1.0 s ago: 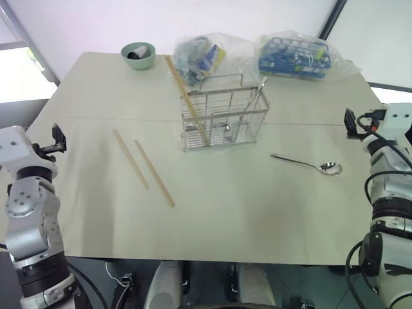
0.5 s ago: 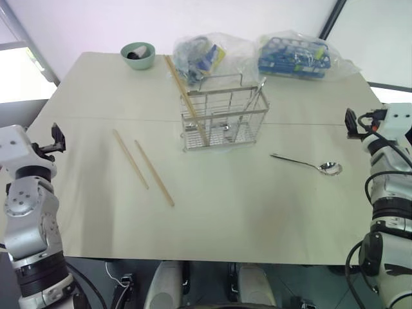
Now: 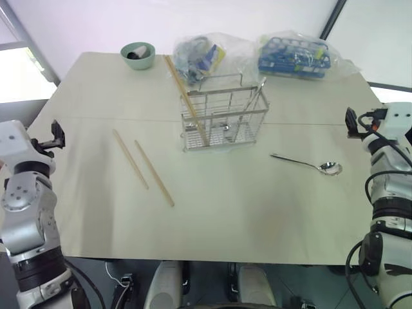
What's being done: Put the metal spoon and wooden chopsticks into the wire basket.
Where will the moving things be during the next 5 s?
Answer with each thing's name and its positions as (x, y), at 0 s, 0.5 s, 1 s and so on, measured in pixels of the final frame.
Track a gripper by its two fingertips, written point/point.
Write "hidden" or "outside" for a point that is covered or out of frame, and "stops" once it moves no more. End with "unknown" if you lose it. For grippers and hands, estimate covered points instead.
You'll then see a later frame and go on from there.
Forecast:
metal spoon: (308, 164) (308, 164) (308, 164) (308, 164) (306, 165) (270, 174) (242, 55) (245, 97) (243, 105) (248, 106) (250, 106)
left gripper: (55, 120)/(22, 124) (99, 66)/(62, 57) (193, 169)/(182, 135) (201, 170)/(190, 135) (202, 165)/(191, 130) (194, 134)/(178, 100) (194, 124)/(177, 91) (192, 119)/(174, 87) (149, 28)/(115, 32) (120, 112)/(97, 113) (132, 124)/(109, 128)
right gripper: (349, 108)/(377, 109) (333, 89)/(364, 74) (297, 149)/(306, 127) (296, 170)/(301, 151) (297, 165)/(299, 161) (263, 173)/(264, 170) (238, 57)/(240, 54) (237, 70)/(248, 62) (260, 38)/(274, 30) (263, 140)/(256, 113) (260, 139)/(257, 111)

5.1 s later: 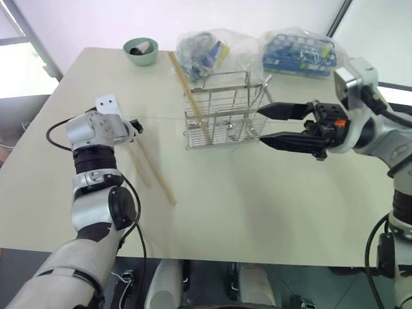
wooden chopstick: (131, 159) (127, 134) (121, 44) (181, 29) (197, 67) (204, 82) (206, 82) (206, 82) (206, 82) (206, 82) (210, 83)
wooden chopstick: (157, 171) (157, 171) (157, 171) (157, 171) (157, 171) (157, 171) (157, 171) (150, 161) (145, 124) (195, 41) (202, 48)
left gripper: (134, 126)/(112, 131) (113, 105)/(109, 106) (81, 8)/(77, 9) outside (195, 0)/(167, 0) (165, 47)/(140, 48) (149, 128)/(129, 131) (142, 134)/(131, 137) (126, 116)/(121, 117) outside (198, 0)/(192, 0)
right gripper: (259, 138)/(257, 111) (262, 132)/(261, 107) (266, 125)/(268, 103) (270, 116)/(275, 96) (272, 115)/(279, 95) (270, 116)/(276, 96) (264, 119)/(269, 98) (263, 121)/(268, 100) (264, 121)/(270, 101) (267, 122)/(274, 101) (272, 122)/(281, 101)

